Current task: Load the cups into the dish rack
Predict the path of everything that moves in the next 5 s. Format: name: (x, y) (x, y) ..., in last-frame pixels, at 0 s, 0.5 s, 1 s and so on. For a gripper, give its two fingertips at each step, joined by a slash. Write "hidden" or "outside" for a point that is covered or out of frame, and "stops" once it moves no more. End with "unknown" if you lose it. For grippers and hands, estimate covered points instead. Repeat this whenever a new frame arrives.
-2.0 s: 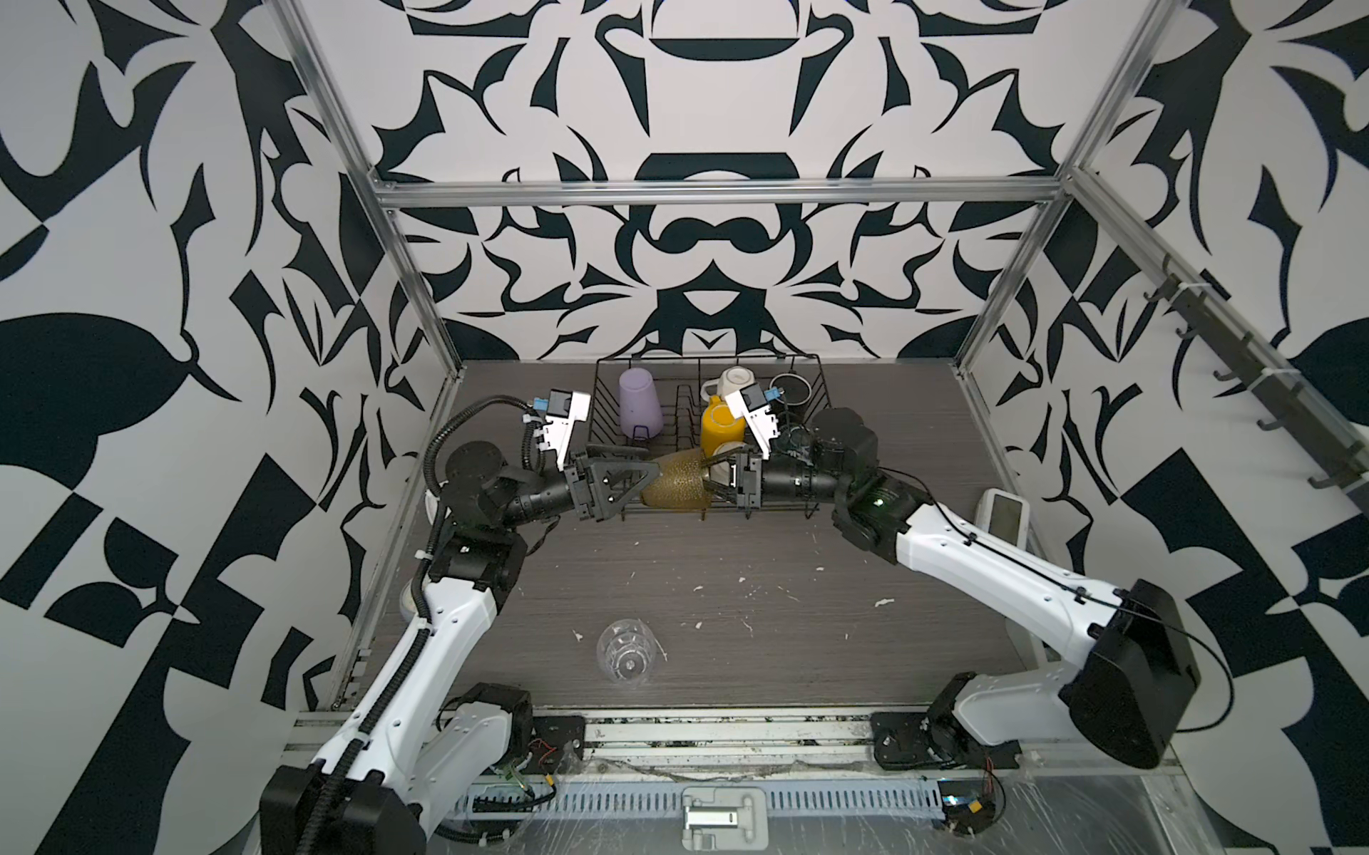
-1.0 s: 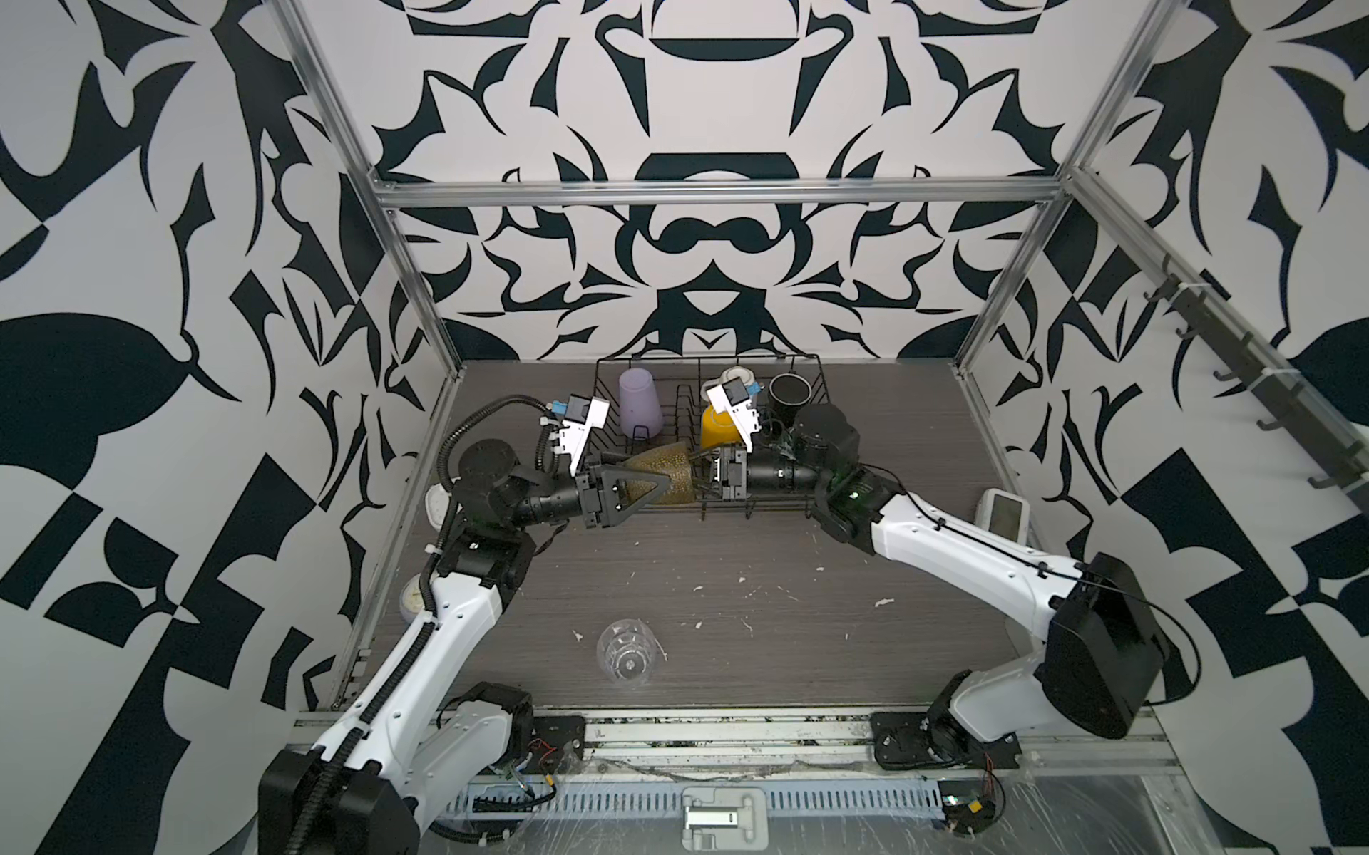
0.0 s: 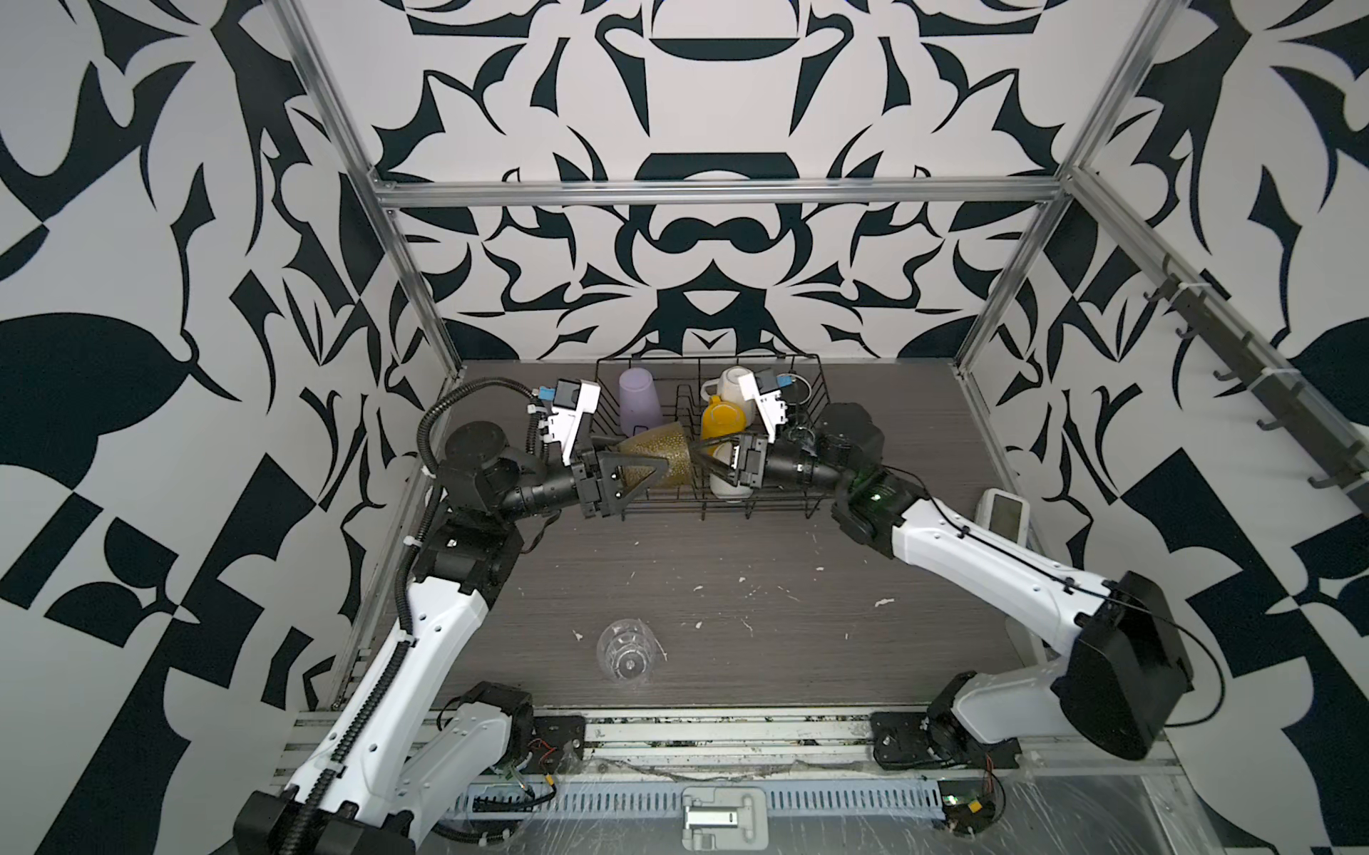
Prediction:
amber textured cup: (655, 457) (643, 416) (643, 398) (660, 399) (673, 399) (678, 408) (681, 418) stops
robot's left gripper: (656, 449)/(667, 465) (630, 407)/(656, 413) (621, 401)/(654, 396) (642, 401)/(679, 399) (655, 398)/(691, 397) (660, 406)/(694, 407) (661, 418)/(694, 420) (658, 420)/(700, 422) (650, 408)/(696, 411) (586, 378)/(646, 384) (489, 404)/(553, 395)
robot's right gripper: (687, 447)/(694, 446) (765, 451)/(801, 453) (807, 466)/(856, 464) (802, 473)/(850, 469) (799, 479)/(846, 475) (798, 482)/(846, 478) (798, 485)/(845, 480) (798, 485)/(845, 480) (795, 488)/(841, 483) (761, 501)/(801, 494) (679, 586)/(716, 559)

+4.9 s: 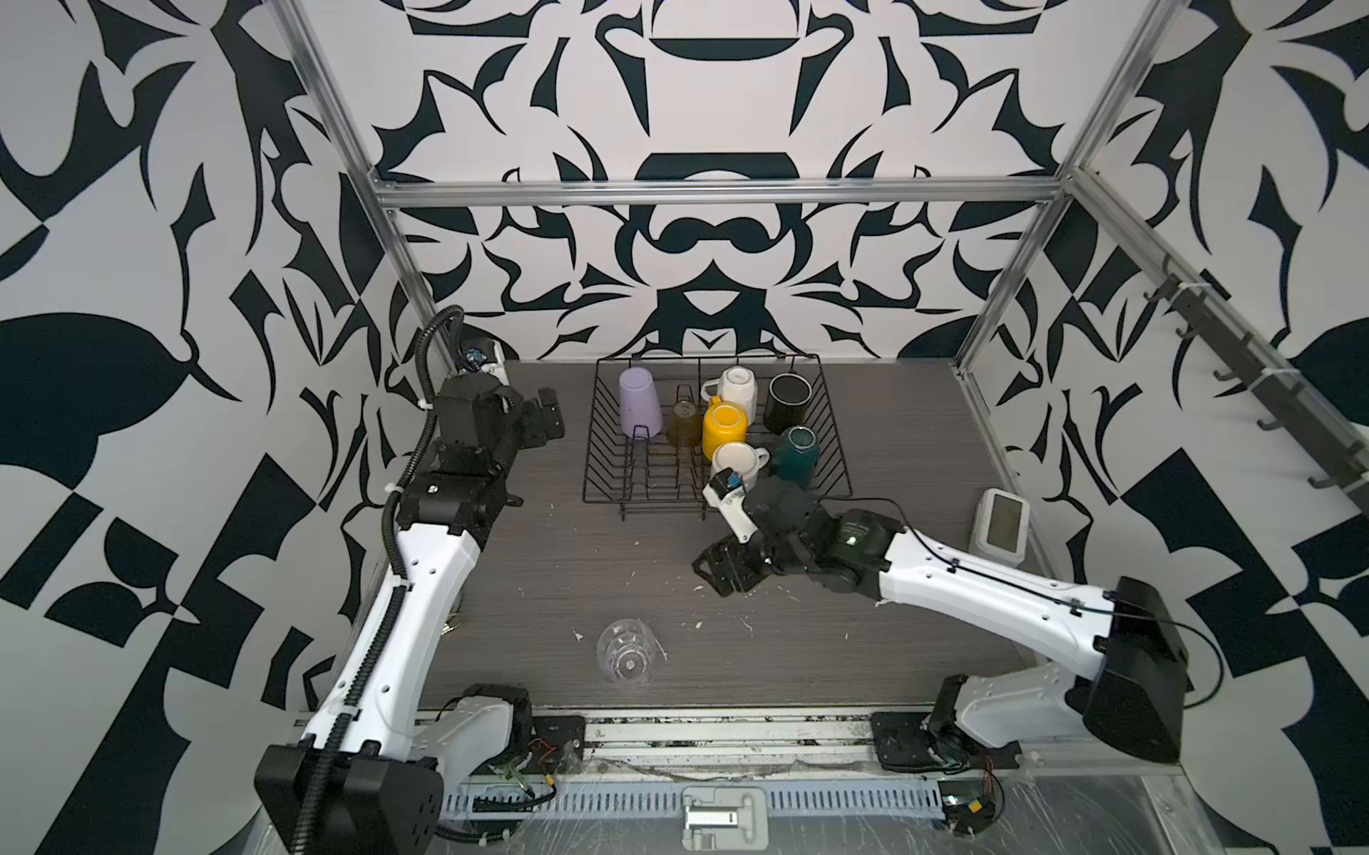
clear glass cup: (627, 652) (627, 652) (627, 651) (628, 650) (646, 630) (726, 533) (736, 484) (726, 475) (717, 478) (709, 478) (702, 473)
robot's left gripper: (489, 400)/(553, 392) (489, 405)/(552, 394) (478, 405)/(541, 389) (475, 405)/(537, 388) (473, 405)/(535, 388) (499, 404)/(556, 391) (602, 424)/(631, 427) (666, 441)/(683, 461) (686, 455)/(699, 477) (707, 470)/(714, 497) (713, 477)/(717, 505)
robot's right gripper: (694, 569)/(730, 545) (657, 629)/(693, 595) (635, 643)/(669, 608) (634, 651)/(650, 633) (658, 620)/(661, 618) (751, 522)/(754, 522) (765, 473)/(766, 474) (742, 473)/(743, 473) (733, 476)/(734, 477) (720, 479)/(721, 480) (712, 475)/(713, 476)

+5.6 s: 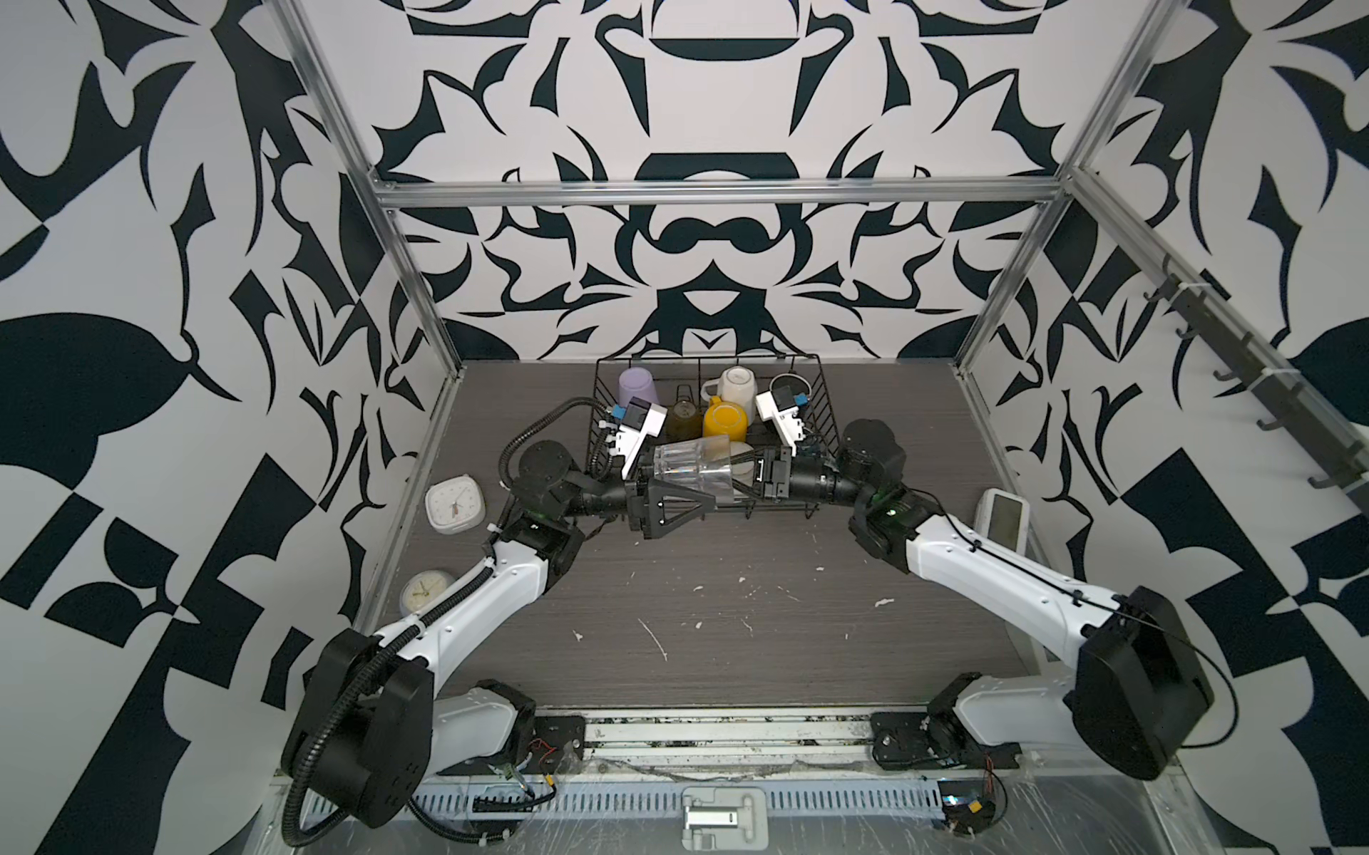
clear glass cup: (693, 468) (693, 468) (691, 477) (687, 474) (683, 472) (676, 462) (665, 443) (652, 432) (641, 436) (637, 448) (637, 452)
robot's left gripper: (715, 473)/(715, 502) (714, 467)/(715, 496) (711, 463)/(716, 493) (713, 466)/(716, 491) (703, 463)/(711, 488) (683, 448)/(703, 471) (654, 434)/(690, 445) (628, 425)/(672, 429) (616, 434)/(660, 440) (617, 446)/(659, 453) (618, 457)/(659, 465)
robot's right gripper: (708, 469)/(708, 470) (706, 469)/(706, 469) (706, 478)/(706, 479) (706, 478)/(706, 479) (705, 475)/(706, 477) (720, 476)/(731, 480) (779, 478)/(817, 477) (801, 477)/(851, 477) stops

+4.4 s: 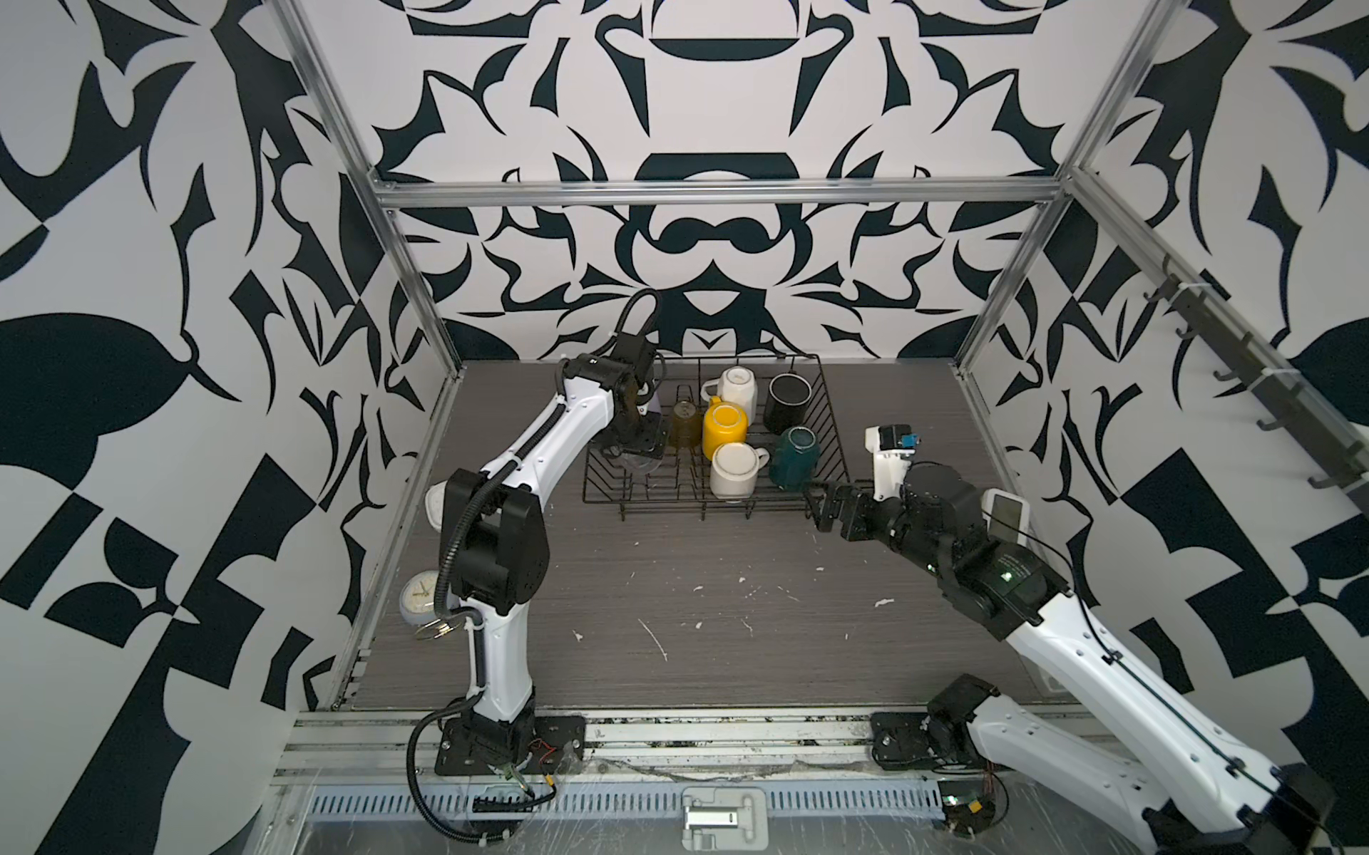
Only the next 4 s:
robot's left gripper: (616, 444)/(658, 452) (617, 455)/(659, 463) (616, 460)/(657, 468) (614, 457)/(661, 466) (605, 428)/(659, 436) (528, 433)/(591, 432) (484, 513)/(540, 496) (491, 510)/(544, 498) (481, 490)/(534, 475)
robot's right gripper: (804, 484)/(854, 484) (804, 485)/(854, 485) (805, 485)/(854, 485) (803, 485)/(852, 485) (808, 485)/(859, 483) (849, 479)/(908, 481) (871, 498)/(928, 501) stops

